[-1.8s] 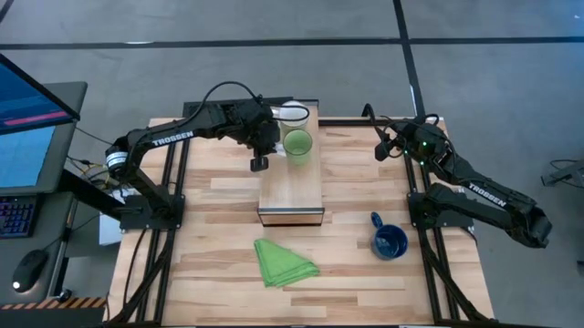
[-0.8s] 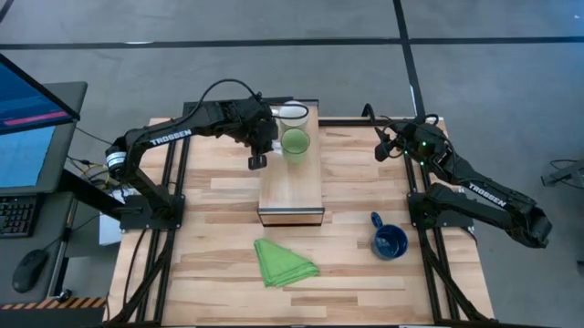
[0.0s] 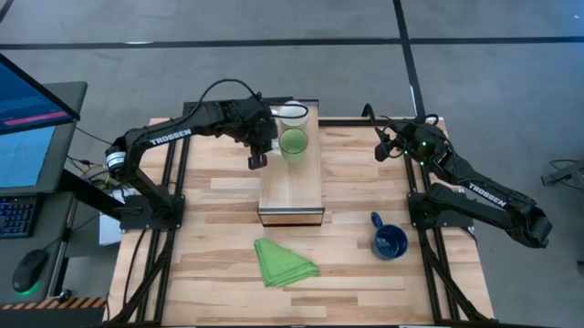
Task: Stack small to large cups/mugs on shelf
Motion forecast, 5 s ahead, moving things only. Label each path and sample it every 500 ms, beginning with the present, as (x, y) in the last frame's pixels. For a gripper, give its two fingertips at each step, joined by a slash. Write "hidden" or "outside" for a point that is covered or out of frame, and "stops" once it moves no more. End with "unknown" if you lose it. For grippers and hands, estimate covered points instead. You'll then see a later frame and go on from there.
robot's left gripper: (272, 144)/(272, 149) (266, 137)/(267, 142) (253, 124)/(255, 129) (231, 127)/(232, 131) (223, 141)/(225, 145) (226, 147)/(227, 151) stops
robot's right gripper: (374, 128)/(384, 121) (374, 128)/(384, 121) (374, 129)/(384, 122) (374, 129)/(384, 122) (365, 140)/(371, 131) (371, 168)/(377, 163) (374, 198)/(382, 196) (383, 232)/(394, 232) (400, 246)/(413, 246) stops

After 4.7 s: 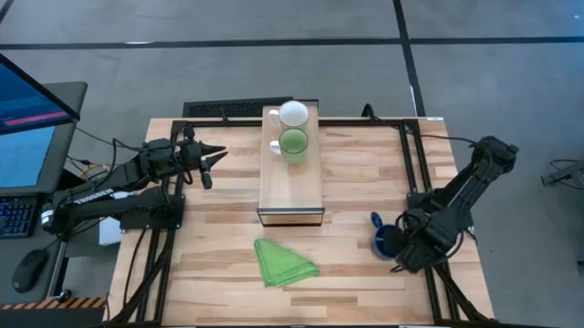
large dark blue mug: (388, 240) (388, 240) (388, 240) (387, 240) (384, 234) (380, 220) (373, 212) (362, 199) (358, 189) (359, 183) (352, 178)
robot's right gripper: (401, 244)/(415, 243) (398, 242)/(412, 241) (399, 243)/(410, 242) (402, 243)/(405, 243) (399, 235)/(401, 235) (394, 216)/(395, 215) (385, 209)/(386, 208) (374, 192)/(375, 191) (367, 179)/(368, 178) (370, 172)/(370, 171) (366, 163)/(367, 162)

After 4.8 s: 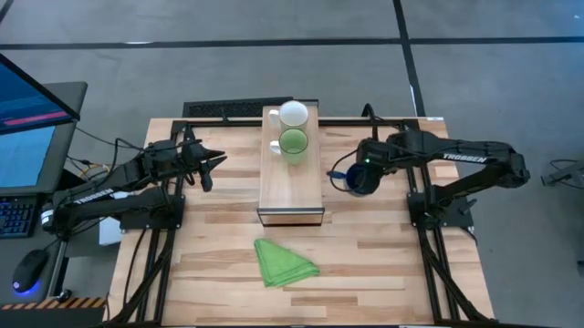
large dark blue mug: (360, 179) (341, 175) (322, 174) (304, 182) (299, 182) (296, 182) stops
robot's right gripper: (370, 168)/(371, 167) (359, 156)/(360, 155) (333, 156)/(334, 155) (310, 166)/(310, 165) (304, 165)/(305, 164) (302, 167)/(303, 166) (301, 168)/(301, 166) (301, 168)/(303, 164) (302, 161)/(304, 156) (327, 111)/(329, 105) (355, 78)/(358, 73)

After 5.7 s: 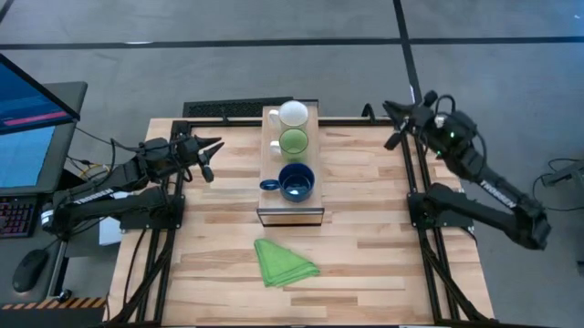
robot's left gripper: (221, 138)/(223, 141) (214, 135)/(216, 138) (205, 140)/(208, 143) (210, 144)/(213, 147) (214, 149)/(216, 151) stops
robot's right gripper: (382, 101)/(385, 98) (391, 122)/(394, 120) (392, 132)/(395, 129) (388, 134)/(391, 131) (386, 136)/(389, 133) (382, 141)/(384, 139) stops

